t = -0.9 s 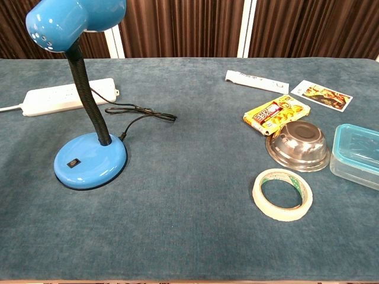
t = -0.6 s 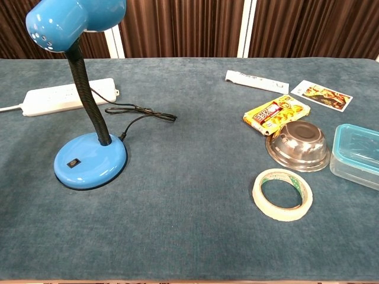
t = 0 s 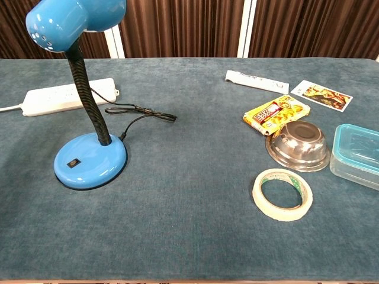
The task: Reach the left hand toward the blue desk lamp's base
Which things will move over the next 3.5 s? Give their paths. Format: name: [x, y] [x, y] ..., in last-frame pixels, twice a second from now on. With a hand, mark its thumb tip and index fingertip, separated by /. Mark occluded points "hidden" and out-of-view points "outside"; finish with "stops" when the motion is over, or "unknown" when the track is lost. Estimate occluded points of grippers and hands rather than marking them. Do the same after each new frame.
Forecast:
left robot hand: outside outside [8, 173]/[48, 145] [24, 184]/[62, 158] [33, 186]/[69, 161] [39, 185]/[74, 160] [43, 185]/[79, 160] outside

